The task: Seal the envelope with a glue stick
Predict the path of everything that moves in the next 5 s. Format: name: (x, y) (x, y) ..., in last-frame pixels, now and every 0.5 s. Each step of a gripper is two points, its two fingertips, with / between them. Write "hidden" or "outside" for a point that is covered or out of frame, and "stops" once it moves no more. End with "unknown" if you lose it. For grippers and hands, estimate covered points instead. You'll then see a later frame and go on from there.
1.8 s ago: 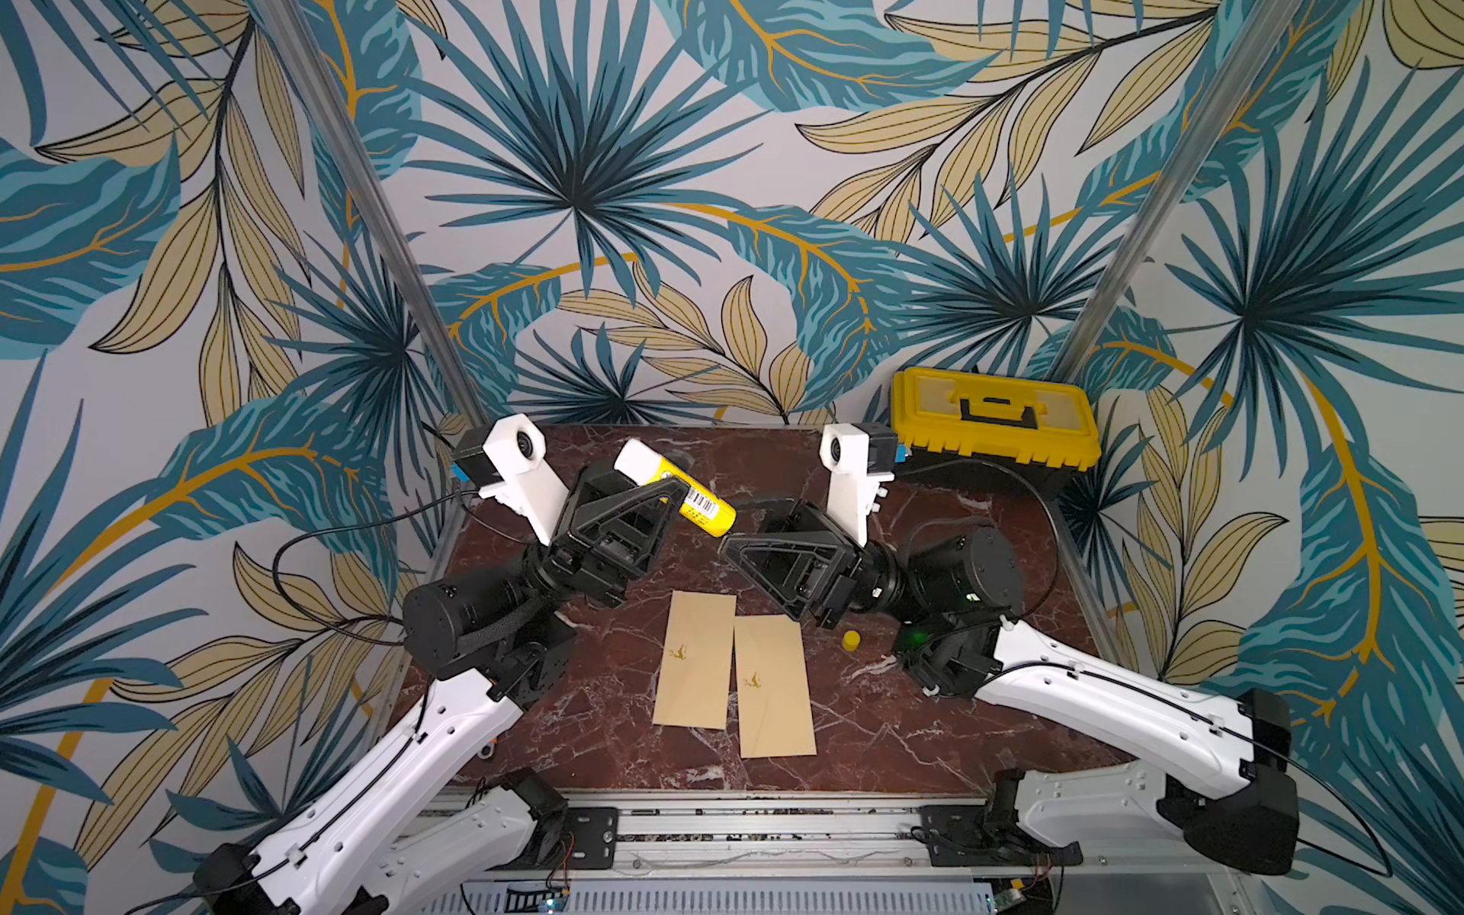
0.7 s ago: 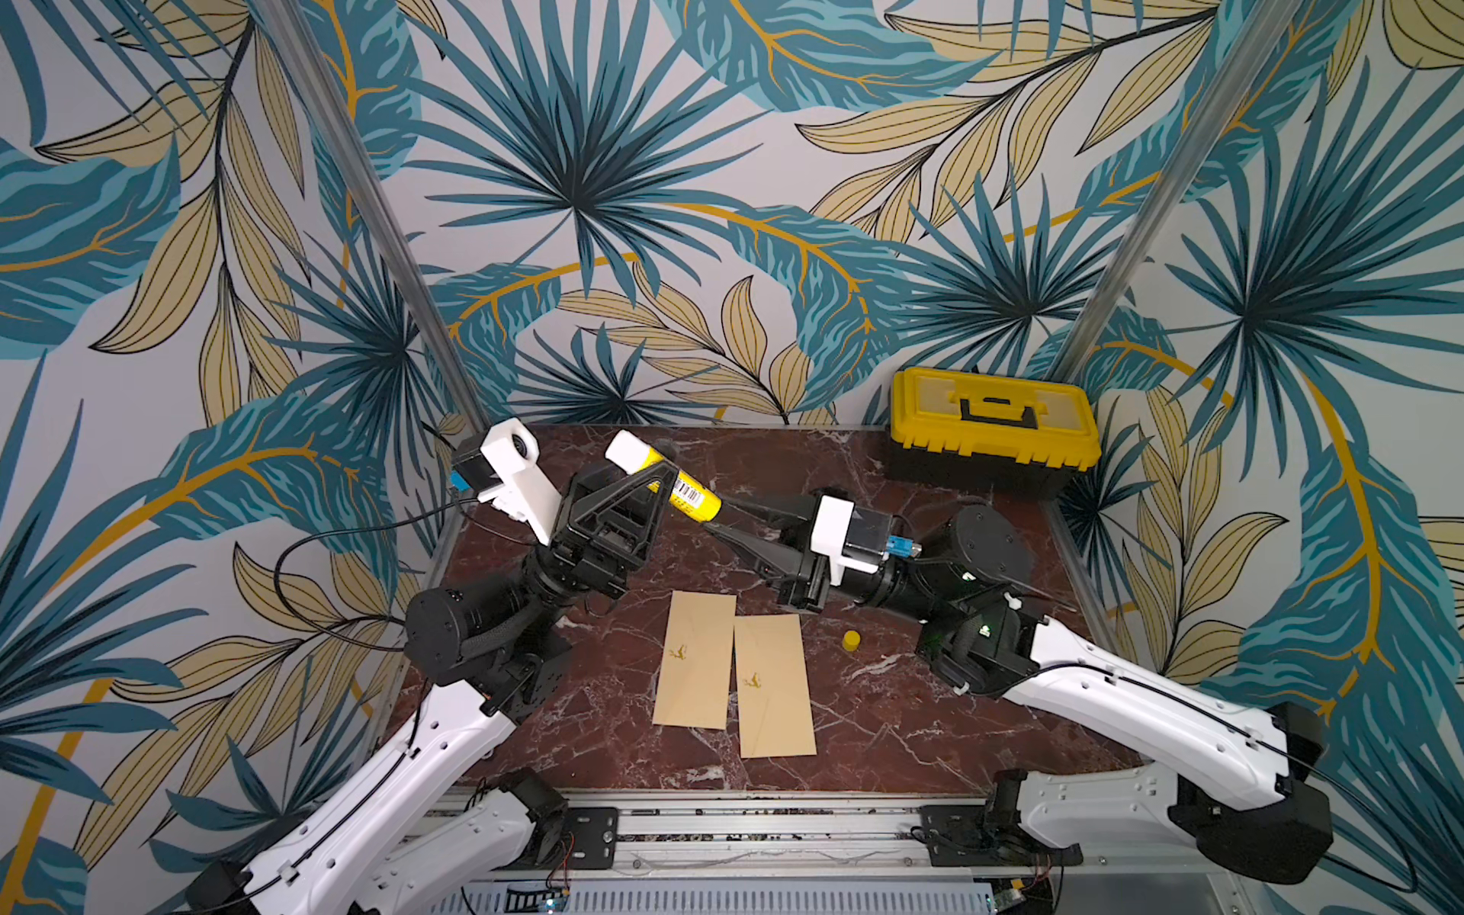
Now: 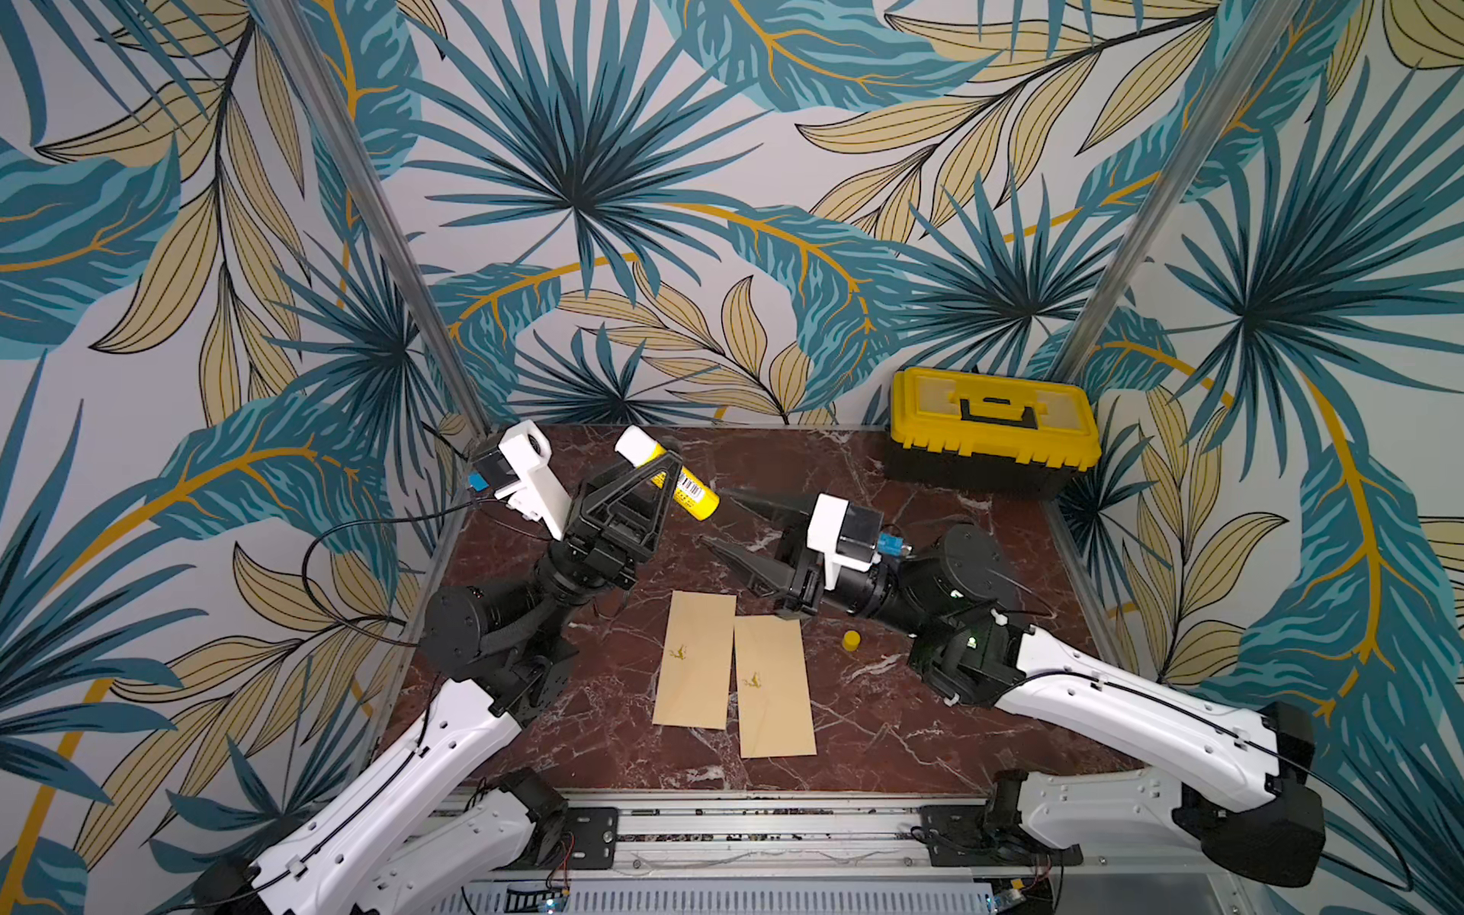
robot's left gripper: (675, 442)/(675, 456) (693, 447)/(693, 461) (692, 447)/(692, 462) (686, 445)/(686, 461) (677, 442)/(676, 457) (657, 440)/(657, 450) (641, 444)/(642, 449) (660, 445)/(662, 449) stops
robot's right gripper: (702, 535)/(719, 493) (720, 511)/(718, 486) (711, 503)/(705, 491) (706, 513)/(700, 503) (698, 508)/(697, 497) (686, 499)/(697, 478) (673, 504)/(683, 480) (696, 515)/(723, 476) (671, 484)/(680, 476) (672, 471)/(673, 466) (670, 470)/(671, 466)

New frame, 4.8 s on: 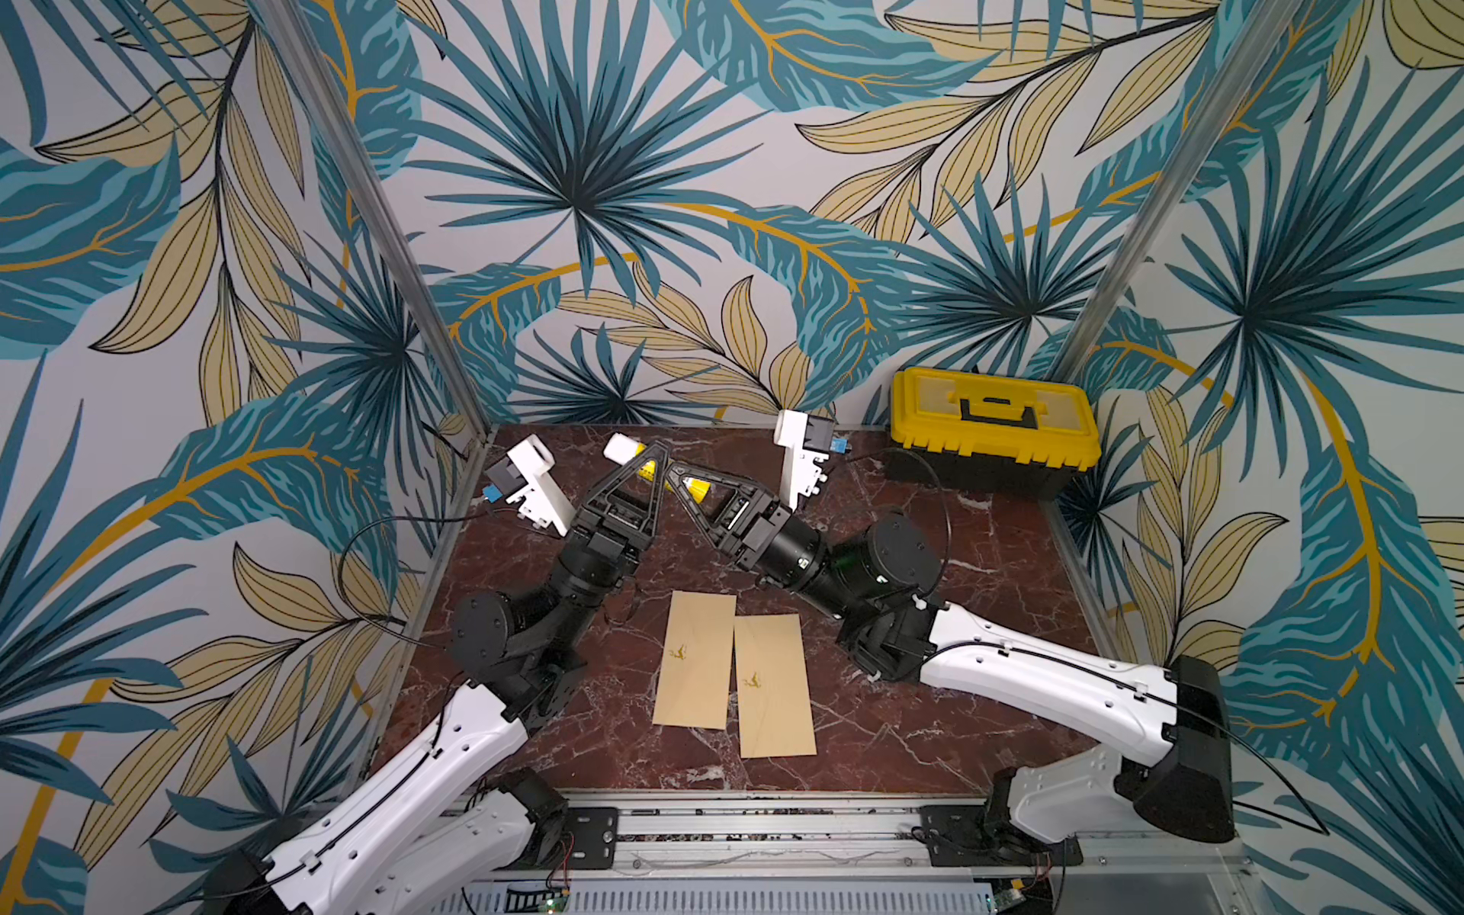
yellow glue stick: (659, 469) (656, 469) (668, 462) (737, 430) (789, 451) (881, 518) (958, 538) (979, 538) stops
robot's left gripper: (662, 441)/(661, 446) (661, 441)/(661, 446) (659, 440)/(658, 445) (667, 465)/(672, 471) (672, 481)/(682, 483) (728, 471)/(748, 472) (815, 565)/(840, 575) (850, 622)/(872, 637) (840, 624)/(859, 638) stops
robot's right gripper: (670, 468)/(671, 464) (670, 475)/(670, 472) (671, 474)/(671, 472) (740, 439)/(747, 436) (792, 441)/(806, 437) (869, 524)/(885, 522) (960, 535)/(977, 537) (980, 534)/(997, 536) stops

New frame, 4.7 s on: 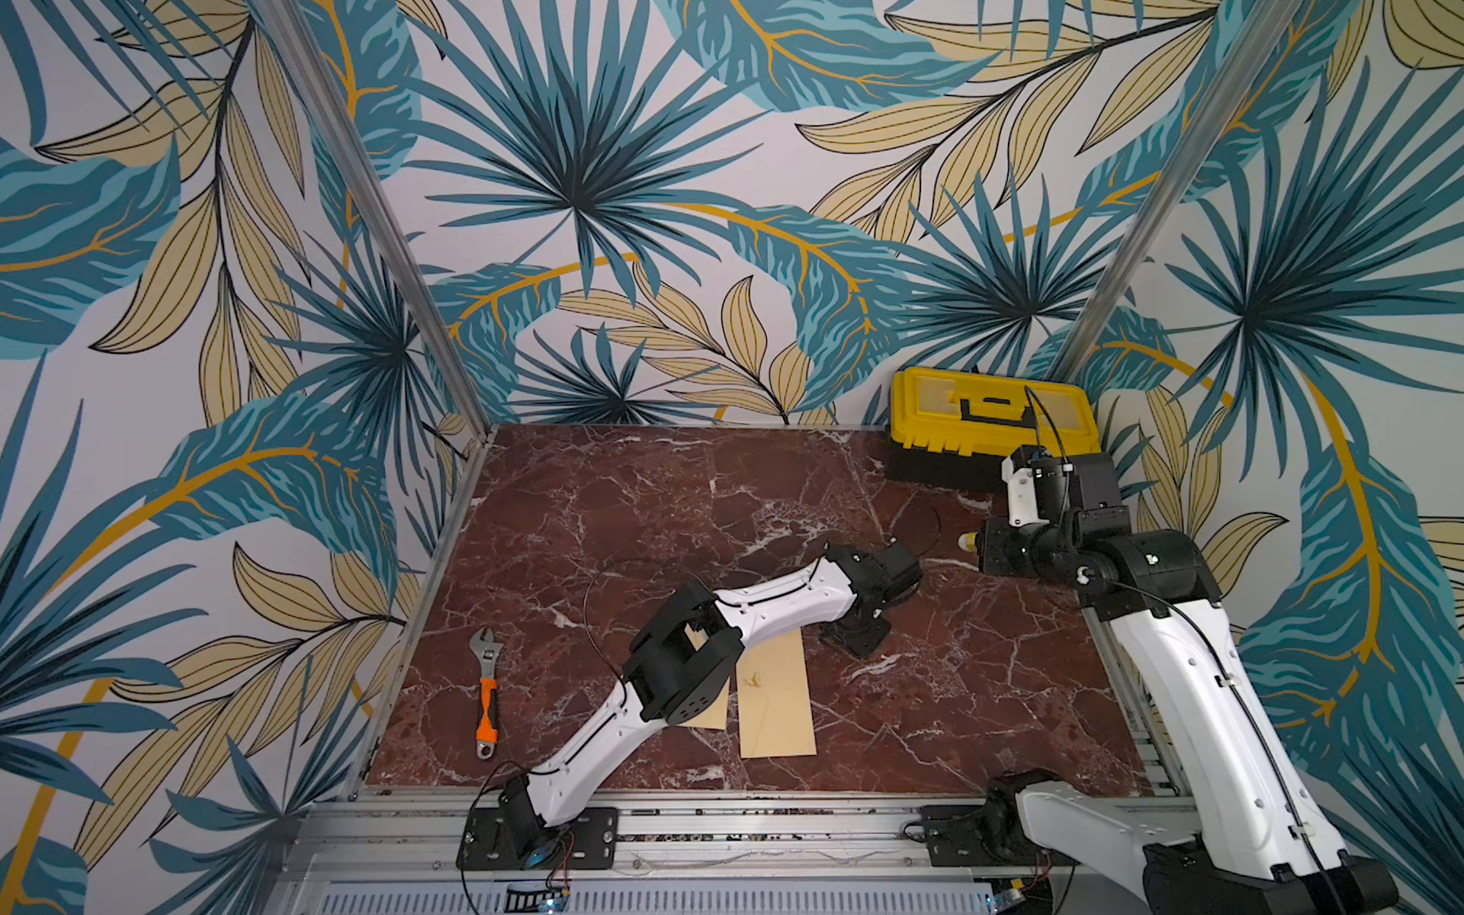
yellow glue stick: (977, 542) (977, 542) (975, 544) (945, 507) (909, 460) (869, 447) (827, 456) (816, 456) (812, 457) (808, 461) (797, 460)
small yellow cap: hidden hidden hidden hidden (771, 439) (757, 443) (749, 448) stops
robot's left gripper: (843, 635)/(860, 648) (841, 635)/(858, 648) (844, 634)/(856, 643) (804, 539)/(816, 542) (779, 445)/(779, 448) (768, 436)/(758, 445) (761, 442)/(749, 452) (759, 443)/(746, 454) (759, 444)/(747, 454) (766, 443)/(756, 453) (764, 450)/(761, 457)
robot's right gripper: (979, 539)/(996, 540) (977, 540)/(994, 541) (975, 540)/(992, 542) (947, 523)/(961, 523) (920, 460)/(923, 455) (883, 451)/(881, 440) (847, 461)/(845, 448) (829, 460)/(829, 448) (825, 467)/(826, 454) (824, 468)/(828, 455) (813, 470)/(821, 459)

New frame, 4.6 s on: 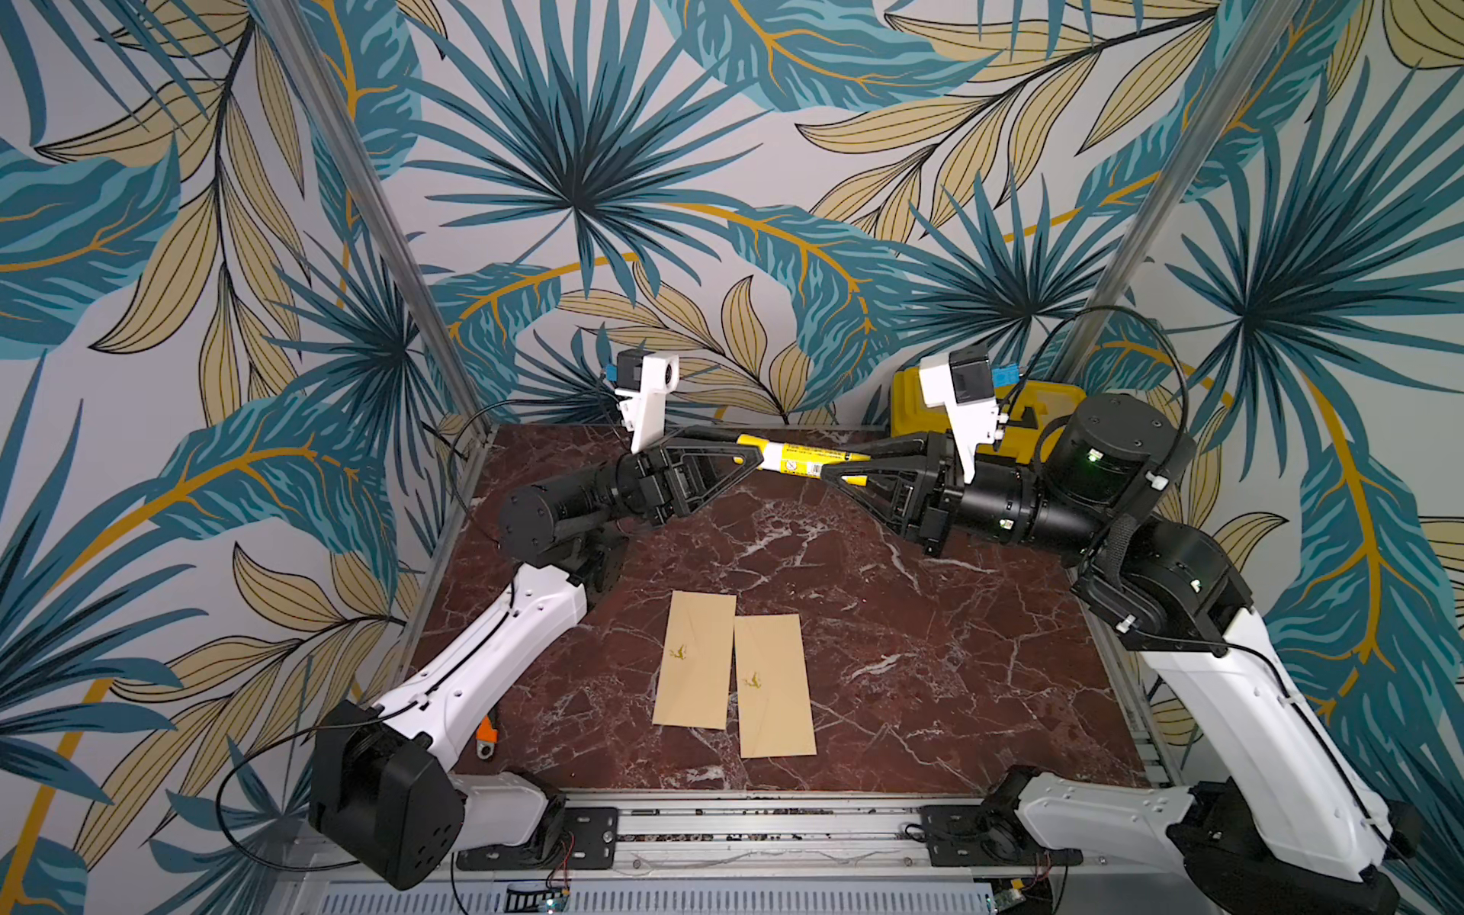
yellow glue stick: (808, 462) (795, 460) (782, 457) (769, 455) (807, 499) (845, 543) (857, 578) (852, 606) (849, 629) stops
small yellow cap: (753, 451) (740, 448) (728, 445) (716, 441) (766, 492) (815, 543) (838, 582) (843, 615) (846, 641) stops
robot's left gripper: (767, 446)/(758, 455) (762, 449)/(759, 456) (757, 442)/(753, 449) (765, 447)/(756, 462) (765, 459)/(758, 476) (727, 496)/(740, 521) (708, 509)/(732, 529) stops
robot's right gripper: (824, 468)/(829, 456) (810, 470)/(818, 458) (789, 464)/(796, 453) (774, 462)/(780, 452) (827, 439)/(835, 428) (860, 514)/(874, 507) (845, 599)/(860, 592) (848, 622)/(861, 617) (846, 628)/(859, 624) stops

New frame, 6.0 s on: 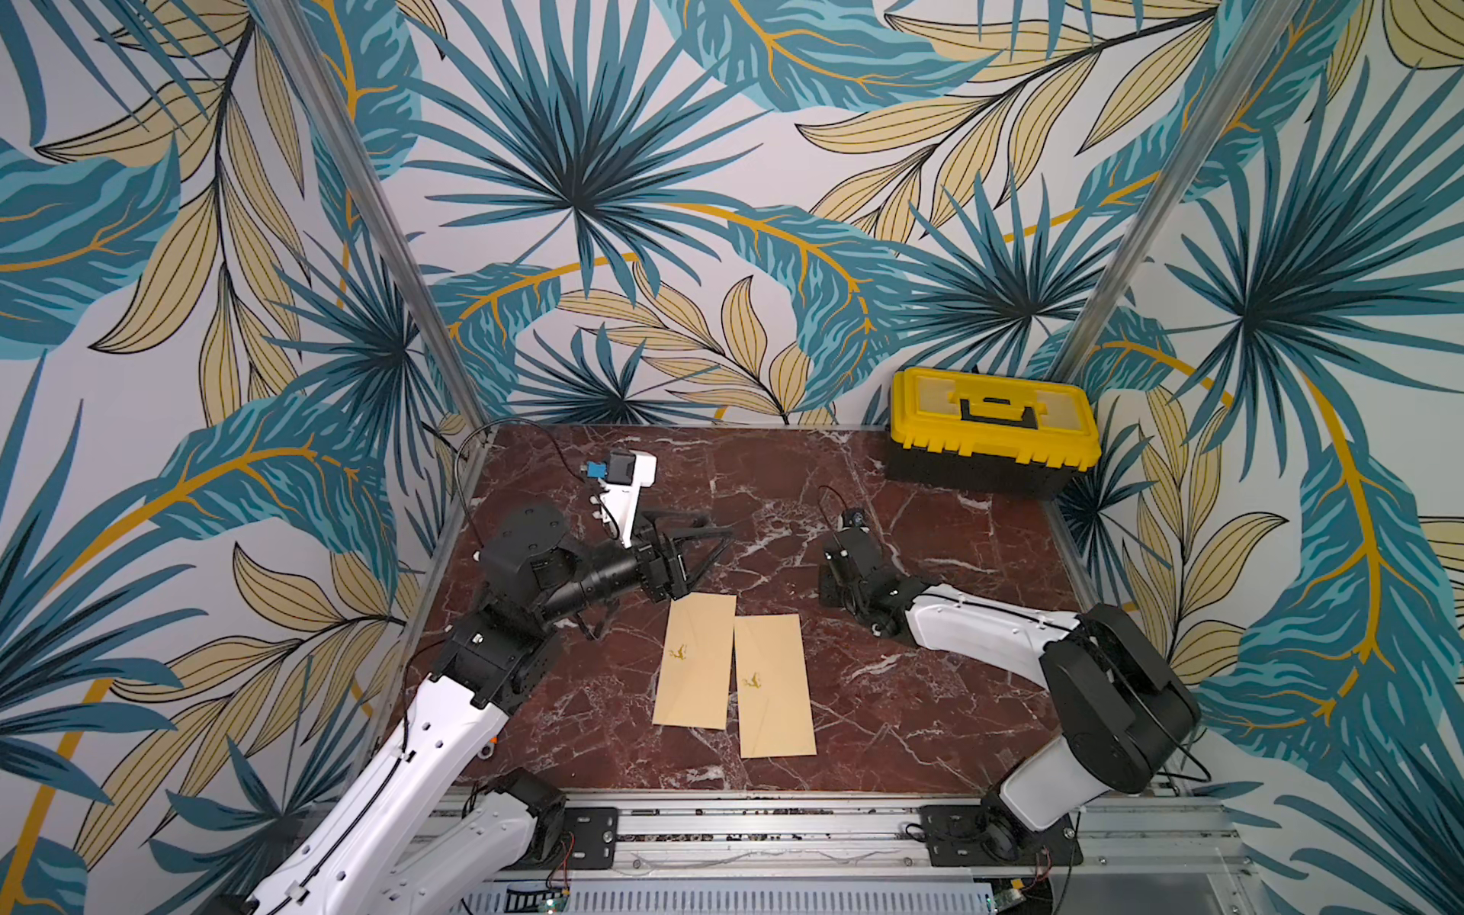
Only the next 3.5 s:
robot's left gripper: (706, 516)/(731, 533) (704, 522)/(729, 538) (704, 528)/(729, 542) (702, 527)/(728, 541) (700, 530)/(727, 543) (630, 541)/(686, 542) (549, 574)/(610, 572) (535, 542)/(594, 539)
robot's right gripper: (832, 571)/(846, 571) (838, 596)/(851, 596) (831, 612)/(845, 612) (828, 614)/(845, 613) (834, 633)/(860, 632) (863, 589)/(912, 589) (932, 578)/(994, 582) (953, 541)/(1010, 556)

